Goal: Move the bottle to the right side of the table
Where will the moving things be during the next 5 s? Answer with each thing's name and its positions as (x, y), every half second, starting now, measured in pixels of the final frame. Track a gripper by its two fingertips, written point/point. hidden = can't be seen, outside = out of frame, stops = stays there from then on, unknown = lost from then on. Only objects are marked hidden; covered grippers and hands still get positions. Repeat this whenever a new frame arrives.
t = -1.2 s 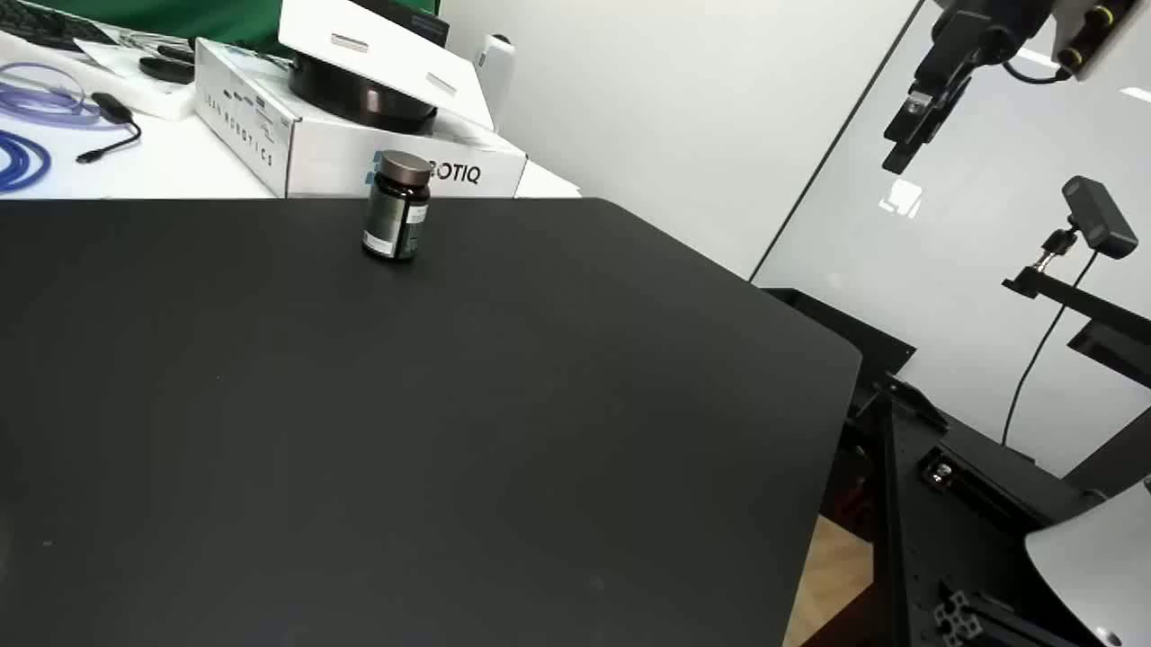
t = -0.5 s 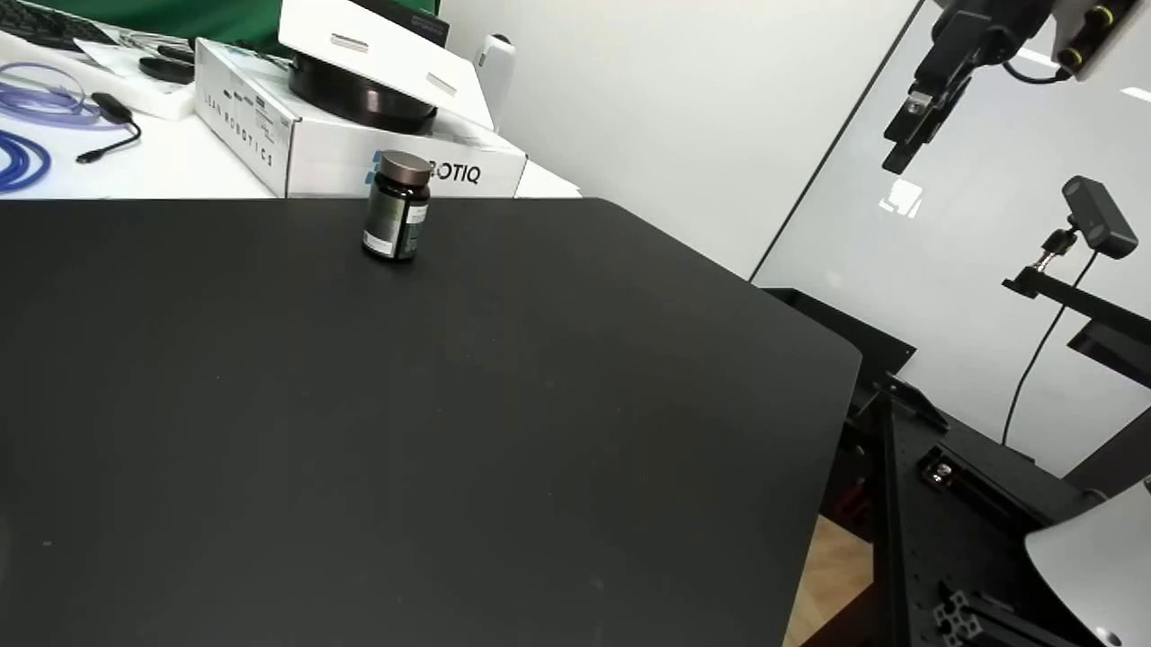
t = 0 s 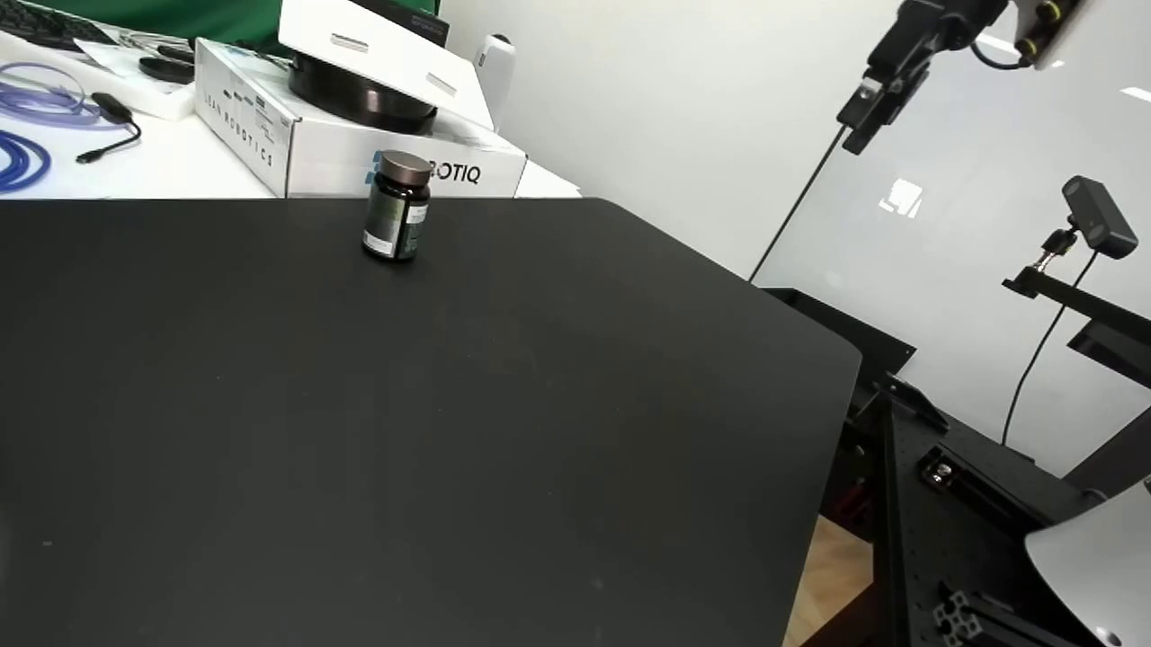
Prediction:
gripper: (847, 148)/(843, 125) (701, 116)/(678, 103) (618, 113)/(585, 102) (621, 112)/(589, 100) (598, 91)/(563, 80) (512, 77)/(470, 72) (455, 104)/(409, 108) (445, 123)/(399, 128) (440, 149)/(394, 158) (421, 169)/(388, 175) (409, 164)/(377, 168)

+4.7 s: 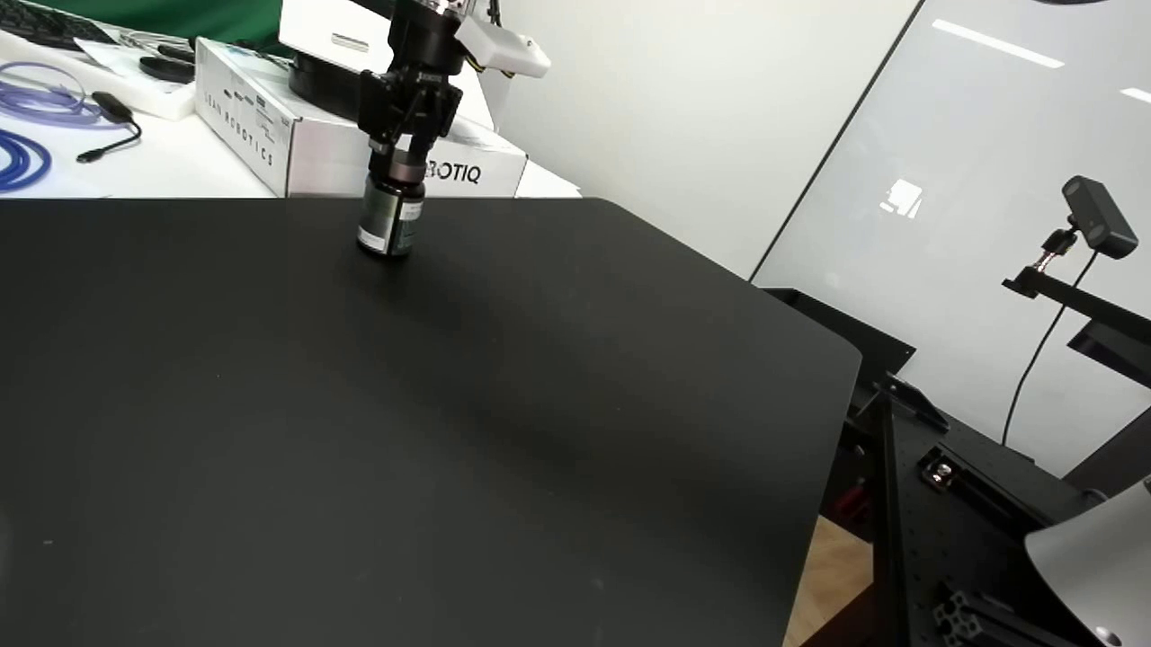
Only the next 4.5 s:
small dark bottle with brown cap: (390, 203) (394, 169) (466, 138) (551, 150) (650, 222) (723, 275) (758, 304) (760, 311) stops
gripper: (412, 169)/(380, 174) (413, 138)/(381, 142) (485, 97)/(460, 101) (564, 112)/(549, 118) (663, 187)/(656, 196) (750, 249)/(746, 260) (774, 274)/(772, 285) (771, 277)/(768, 289) (771, 287)/(768, 299) (782, 246)/(779, 262)

